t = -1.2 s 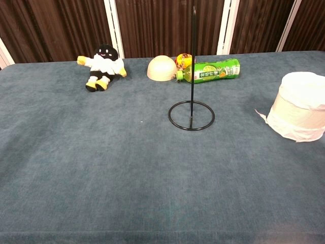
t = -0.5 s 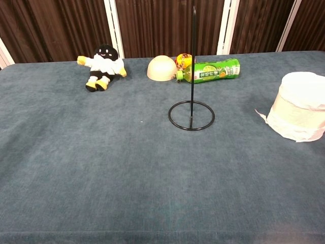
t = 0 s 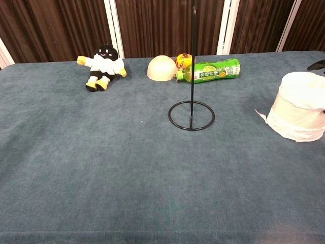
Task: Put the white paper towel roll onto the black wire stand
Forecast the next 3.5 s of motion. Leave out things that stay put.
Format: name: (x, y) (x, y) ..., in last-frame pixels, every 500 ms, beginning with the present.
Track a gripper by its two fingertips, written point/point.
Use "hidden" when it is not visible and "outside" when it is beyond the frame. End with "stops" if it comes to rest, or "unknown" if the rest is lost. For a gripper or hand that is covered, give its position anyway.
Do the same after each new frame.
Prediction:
white paper towel roll: (301, 106) (298, 106) (295, 66) (266, 18) (222, 4) (202, 13) (202, 38) (183, 94)
black wire stand: (192, 84) (192, 84) (192, 84) (192, 84) (192, 84) (193, 84) (193, 83) (183, 85)
black gripper: (323, 111)/(307, 69) (307, 114)/(299, 74) (309, 72)/(302, 39) outside outside outside (212, 26)/(220, 1) (233, 39)/(244, 5)

